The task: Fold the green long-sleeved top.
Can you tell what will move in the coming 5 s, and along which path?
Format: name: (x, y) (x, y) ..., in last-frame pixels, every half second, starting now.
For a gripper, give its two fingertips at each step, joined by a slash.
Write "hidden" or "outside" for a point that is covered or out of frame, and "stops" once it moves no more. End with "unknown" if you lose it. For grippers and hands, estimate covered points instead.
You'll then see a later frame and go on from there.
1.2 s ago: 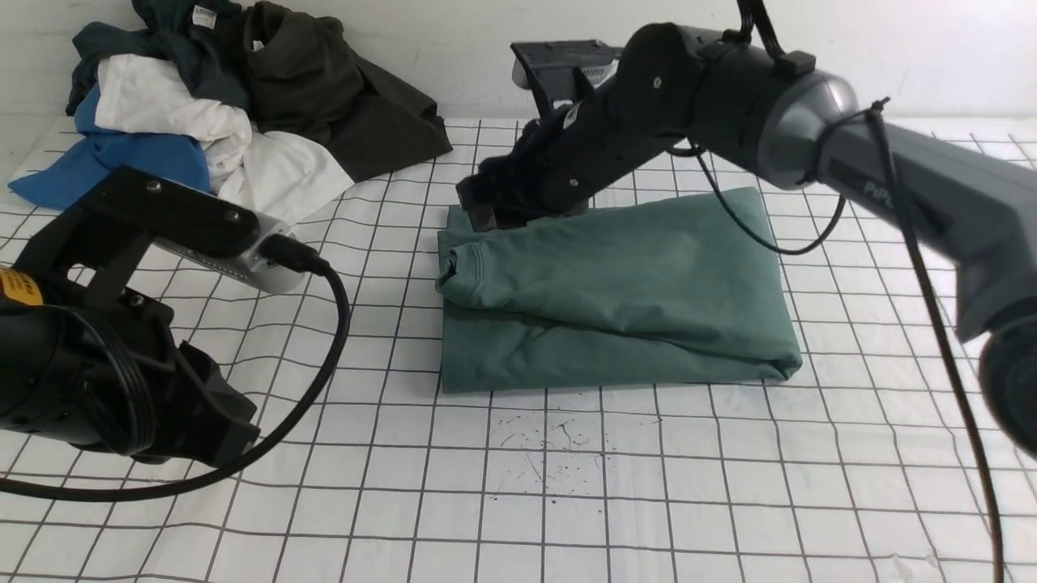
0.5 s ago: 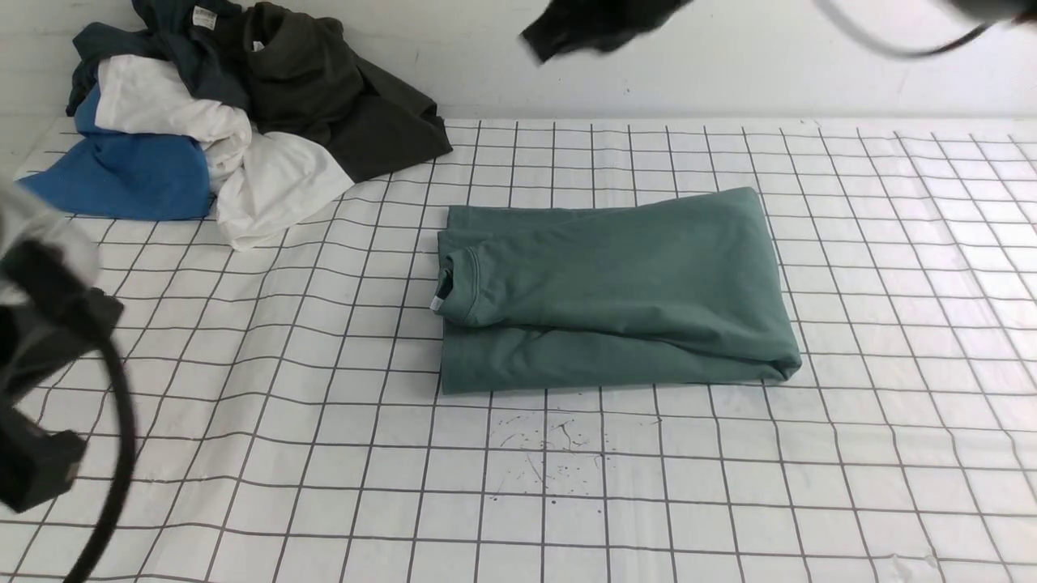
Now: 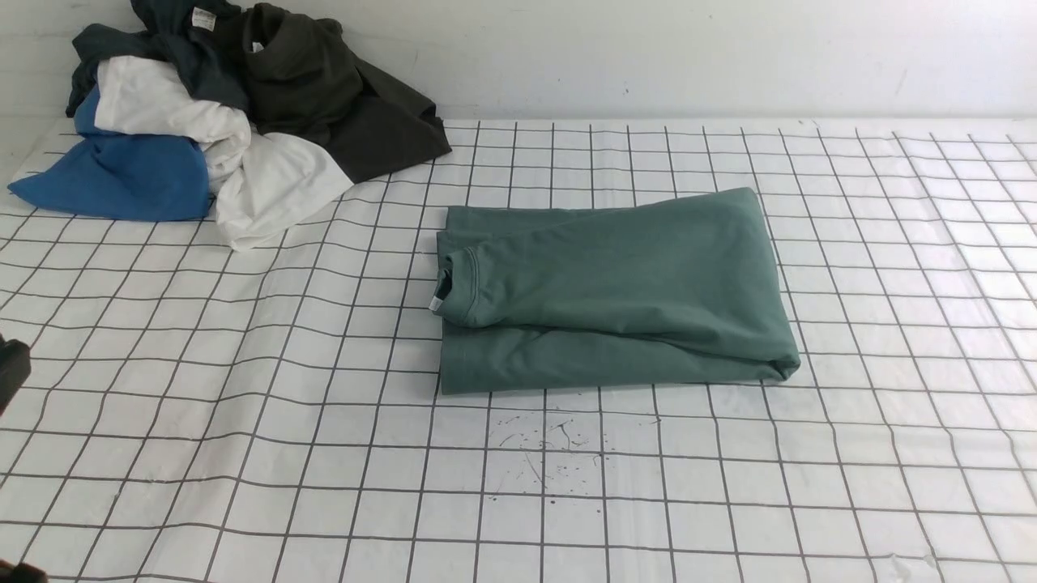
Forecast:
robot's left gripper: (17, 358)/(22, 361) (16, 368)/(20, 370) (16, 368)/(20, 370) (16, 368)/(20, 370) (14, 366)/(18, 368) (14, 365)/(18, 368) outside outside outside outside outside

